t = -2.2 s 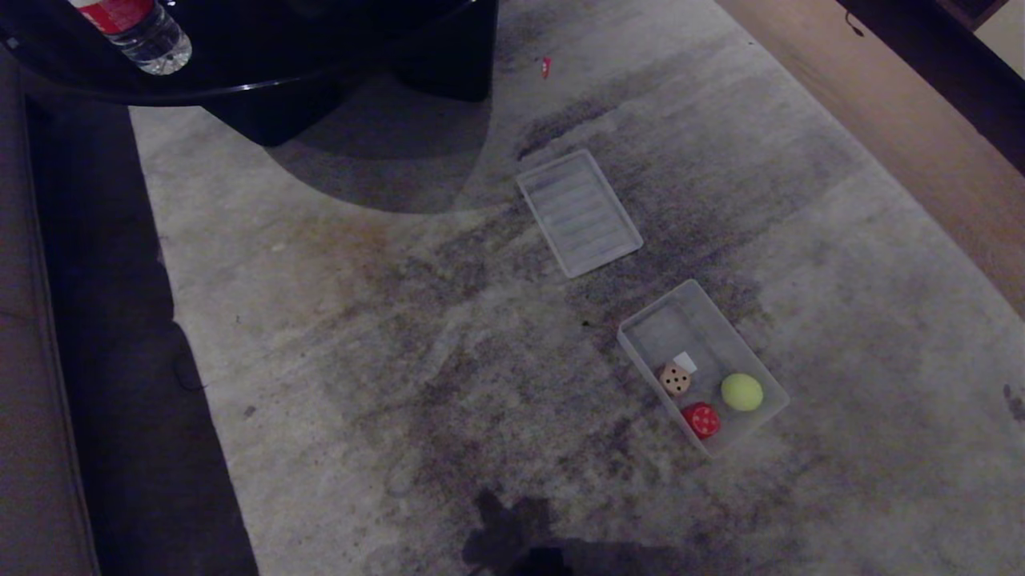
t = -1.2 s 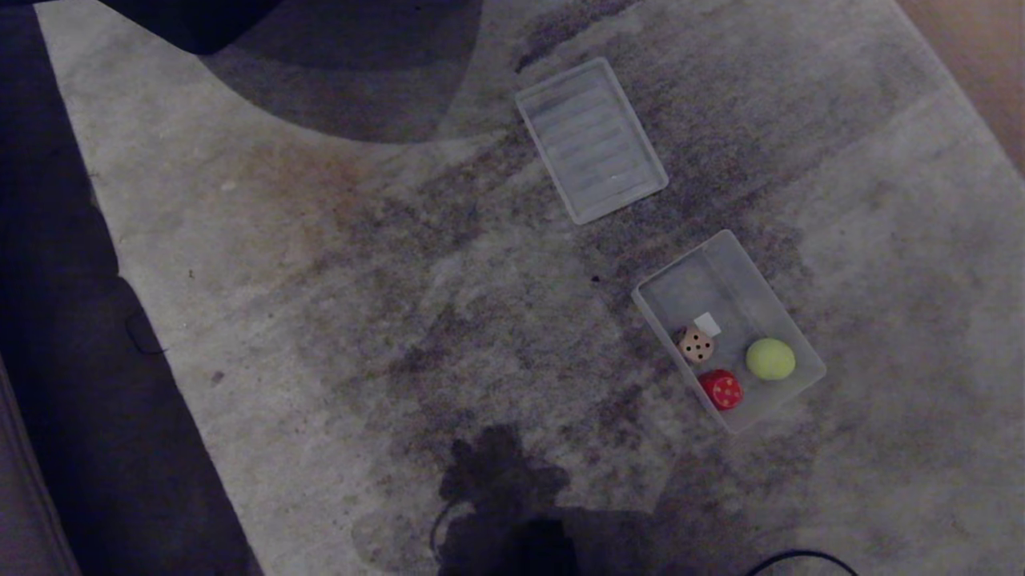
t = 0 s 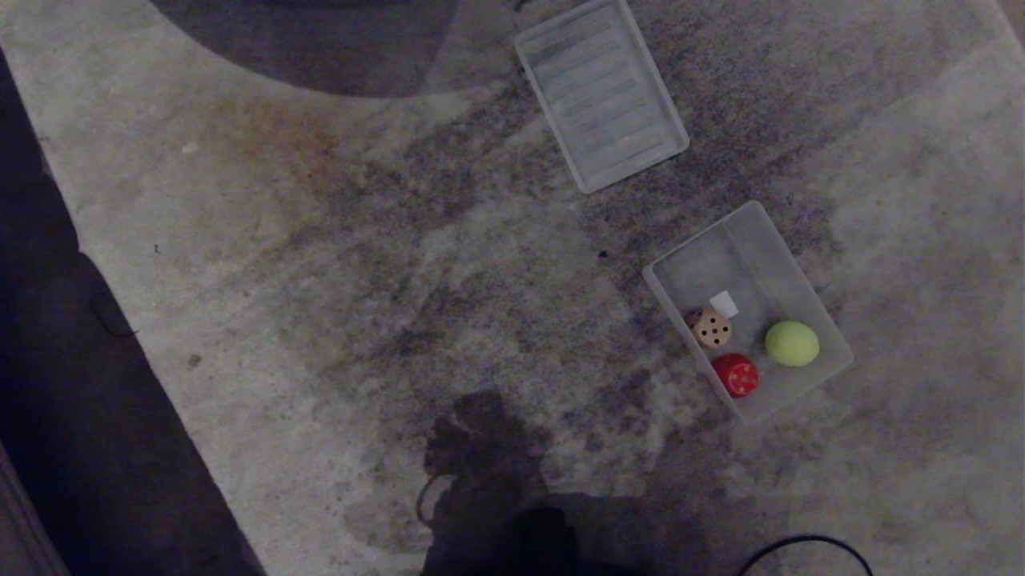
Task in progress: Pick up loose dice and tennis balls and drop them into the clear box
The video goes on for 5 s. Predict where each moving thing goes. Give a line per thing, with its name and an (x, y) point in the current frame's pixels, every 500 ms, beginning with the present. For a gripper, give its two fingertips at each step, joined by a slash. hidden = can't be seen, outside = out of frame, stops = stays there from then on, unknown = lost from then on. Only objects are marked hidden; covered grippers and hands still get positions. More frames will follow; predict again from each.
dark green die: hidden hidden (767, 355) (761, 351) (750, 345) (743, 342) (746, 344) (746, 344) (746, 344) (746, 344) (739, 350)
robot's right gripper: outside (912, 459)/(963, 459) (769, 373)/(804, 376) (737, 353)/(768, 356) (728, 343)/(773, 346) (755, 352)/(803, 354) (867, 470)/(869, 470) outside outside outside outside

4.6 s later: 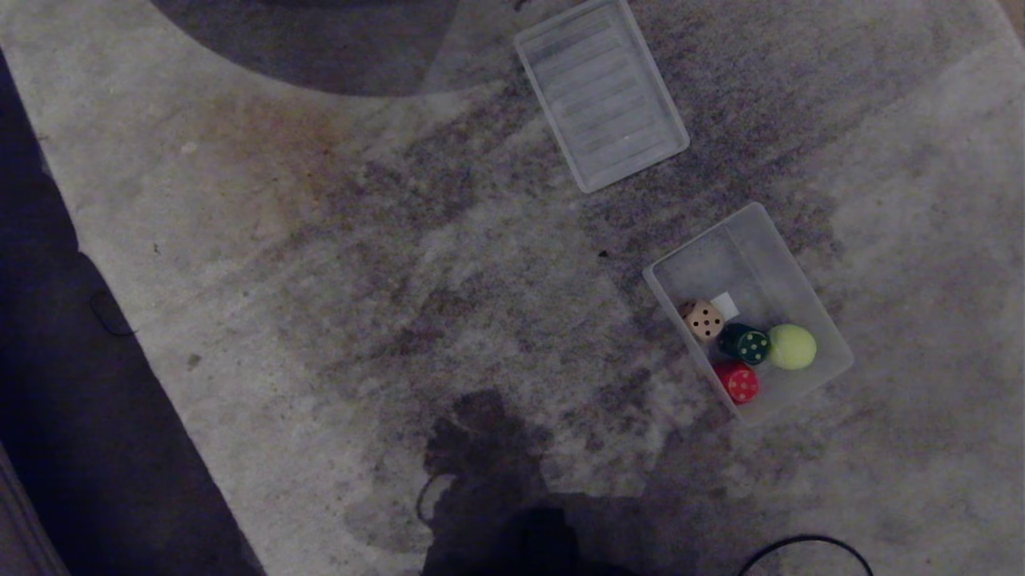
dark green die: (746, 344) (738, 352) (729, 359) (720, 367) (708, 382) (699, 401) (692, 419) (687, 438) (682, 457) (680, 480) (677, 502)
yellow die: hidden hidden hidden hidden hidden hidden (426, 16) (437, 69) (448, 120) (454, 159) (461, 197)
beige die: (705, 320) (697, 328) (689, 336) (682, 345) (673, 363) (664, 380) (657, 400) (652, 419) (648, 438) (646, 461) (644, 483)
red die: (737, 382) (730, 389) (724, 395) (717, 403) (706, 418) (698, 433) (692, 451) (688, 469) (684, 488) (682, 509) (681, 530)

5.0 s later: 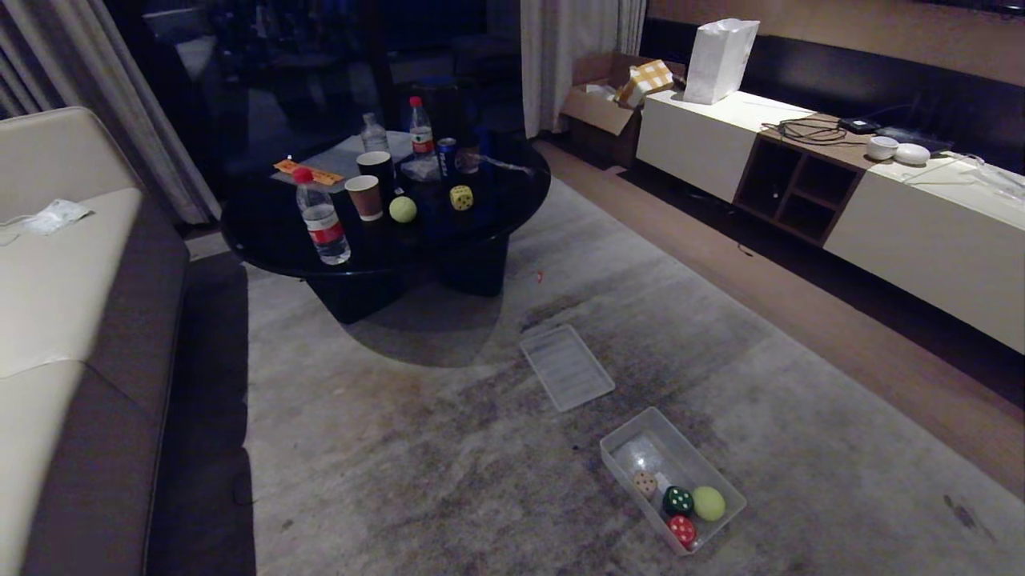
dark green die: (677, 502) (676, 517) (675, 532) (674, 546) hidden hidden hidden hidden hidden hidden hidden
yellow die: (461, 197) (463, 218) (465, 238) (471, 258) (552, 260) (632, 262) (702, 264) (705, 268) (720, 282) (724, 293) (699, 290)
beige die: (644, 483) (643, 498) (642, 514) (641, 528) hidden hidden hidden hidden hidden hidden hidden
red die: (681, 530) (680, 543) (678, 557) (677, 570) hidden hidden hidden hidden hidden hidden hidden

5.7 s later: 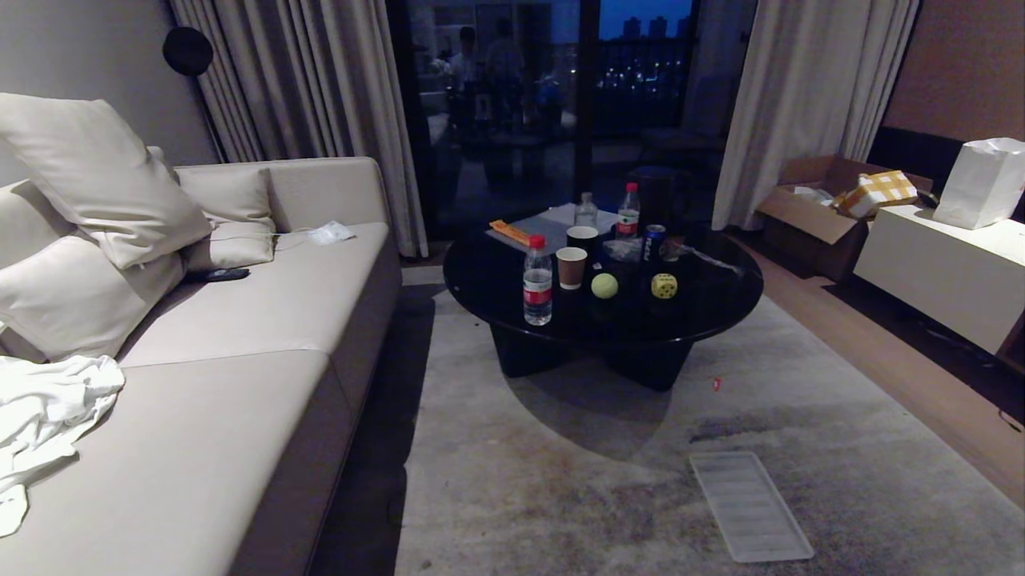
yellow die: (663, 285) (679, 308) (696, 332) (714, 358) (740, 394) (769, 435) (781, 447) (788, 441) (805, 434) (823, 429) (831, 427)

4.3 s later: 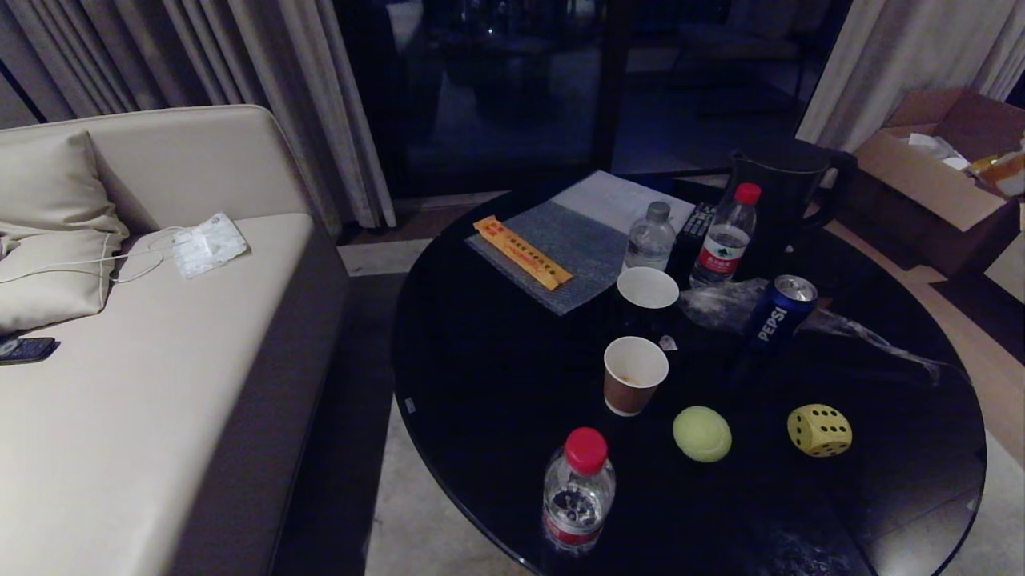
yellow die: (818, 430) (831, 427) (831, 427) (831, 427) (831, 427) (831, 427) (831, 427) (831, 427) (834, 428) (857, 430) (934, 476)
robot's right gripper: outside outside outside (1015, 451)/(1018, 451) (869, 397)/(886, 397) (827, 419)/(889, 417) (808, 417)/(885, 416) (794, 426)/(874, 425) (807, 429)/(853, 429) (830, 426)/(877, 425) (902, 477)/(958, 471)

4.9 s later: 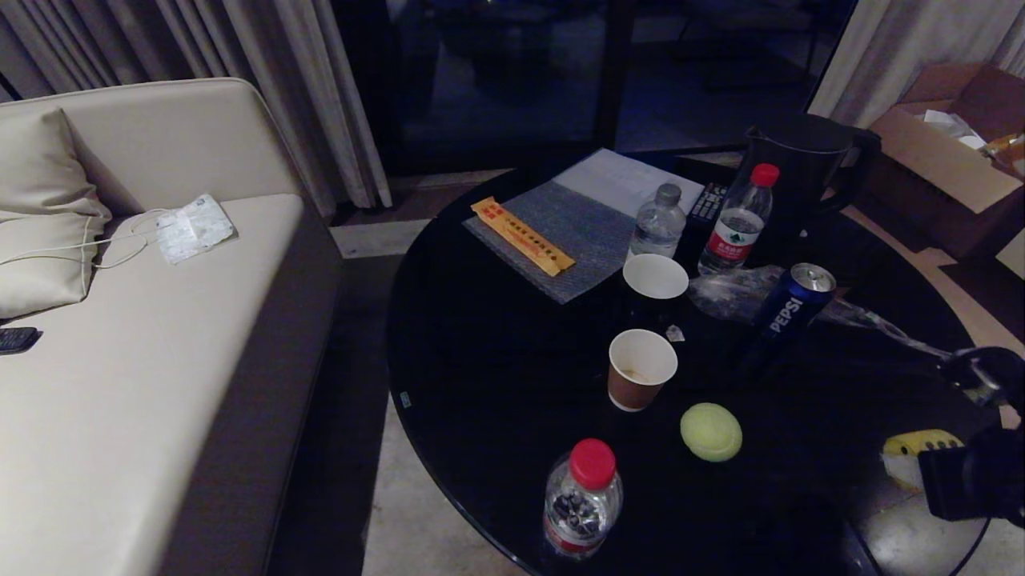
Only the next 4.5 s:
yellow die: (924, 462) (996, 566) hidden hidden hidden hidden hidden hidden hidden hidden
robot's right gripper: (889, 462)/(943, 456) outside outside outside stops

